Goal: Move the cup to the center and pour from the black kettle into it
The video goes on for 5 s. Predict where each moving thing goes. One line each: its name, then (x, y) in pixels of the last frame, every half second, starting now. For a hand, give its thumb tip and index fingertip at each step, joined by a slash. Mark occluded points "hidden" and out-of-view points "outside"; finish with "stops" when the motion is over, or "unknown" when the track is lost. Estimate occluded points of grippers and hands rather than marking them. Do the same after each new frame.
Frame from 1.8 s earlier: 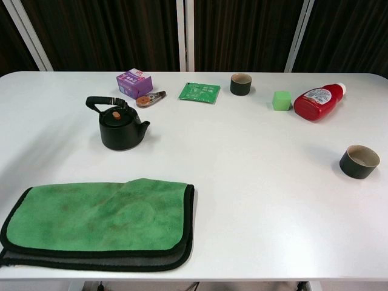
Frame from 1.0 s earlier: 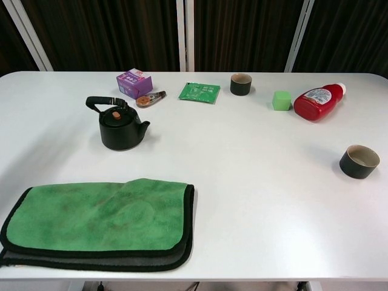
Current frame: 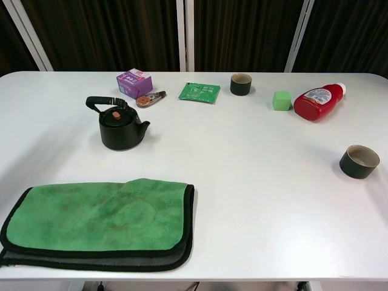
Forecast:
dark cup with beige interior: (360, 162) (360, 162) (360, 162) (360, 161) (363, 161) (356, 156) (316, 138) (254, 130) (216, 132) (205, 135) (204, 136)
right robot hand: outside (387, 173)/(363, 123) (364, 178)/(334, 135) (363, 174)/(343, 147) (369, 173)/(350, 149) (362, 170)/(344, 145) (322, 150)/(304, 126) (260, 141)/(243, 119) (222, 141)/(206, 120) (211, 145)/(194, 123) (214, 150)/(185, 112)

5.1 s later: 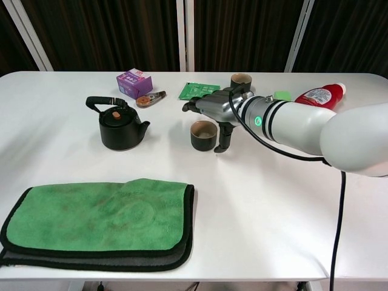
black kettle: (120, 125) (120, 125) (120, 125) (120, 125) (120, 125) (120, 125) (120, 125) (120, 125) (114, 127) (111, 128) (110, 131)
left robot hand: outside outside (36, 118)/(58, 55) (67, 121)/(93, 67) (87, 126)/(111, 85) (97, 132)/(115, 101) (99, 136)/(110, 109) (99, 139)/(102, 115) (99, 139)/(92, 119) (102, 136)/(87, 114) (105, 130)/(83, 106)
right robot hand: (215, 151)/(183, 110) (277, 107)/(253, 52) outside outside outside outside outside outside outside outside outside

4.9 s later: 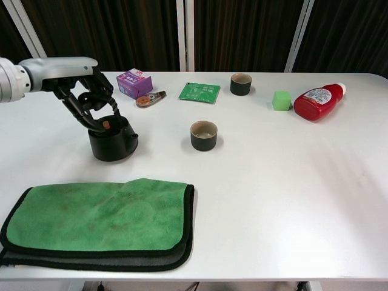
black kettle: (110, 132) (109, 131) (106, 128) (103, 123) (100, 118) (98, 115) (94, 111) (95, 110) (92, 106) (93, 104) (97, 102)
left robot hand: (105, 130)/(84, 106) (104, 129)/(81, 104) (114, 118)/(81, 100) (116, 111)/(79, 93) (115, 104)/(76, 87) (113, 101)/(74, 83) (109, 99)/(73, 81) (113, 92)/(72, 79) (109, 89)/(72, 78) (111, 87)/(73, 76) (117, 88)/(81, 75)

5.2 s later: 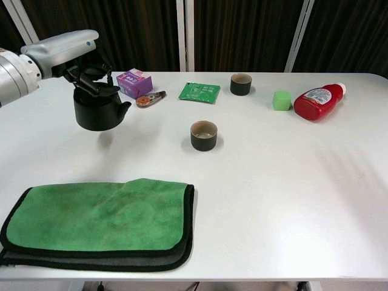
black kettle: (99, 102) (125, 99) (155, 97) (168, 98) (171, 99) (173, 97) (175, 95) stops
left robot hand: (120, 89)/(85, 75) (149, 87)/(116, 73) (181, 87)/(154, 71) (195, 90)/(169, 73) (199, 92)/(175, 75) (201, 90)/(178, 74) (204, 90)/(182, 74) (206, 91)/(184, 74) stops

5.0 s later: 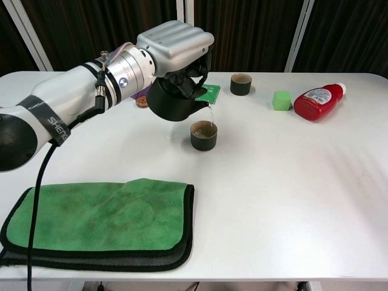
black kettle: (176, 93) (175, 93) (172, 93) (171, 93) (174, 83) (147, 69) (98, 85) (81, 106) (81, 119) (82, 123) (82, 125)
left robot hand: (207, 90)/(186, 74) (207, 90)/(185, 73) (203, 90)/(182, 73) (202, 87)/(178, 71) (202, 68)/(173, 52) (170, 46)/(133, 33) (116, 64)/(78, 54) (98, 88)/(63, 81) (99, 103)/(65, 95) (100, 107)/(67, 100) (100, 113)/(67, 103)

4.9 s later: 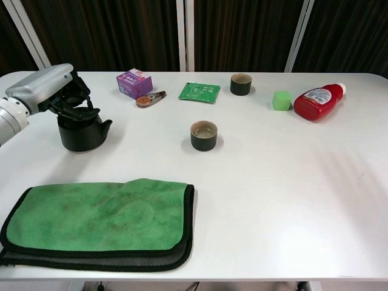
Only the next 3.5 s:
left robot hand: (100, 110)/(67, 102) (99, 122)/(67, 104) (107, 117)/(67, 103) (108, 112)/(70, 103) (108, 106)/(77, 103) (108, 102)/(87, 100) (96, 73)/(93, 56) outside

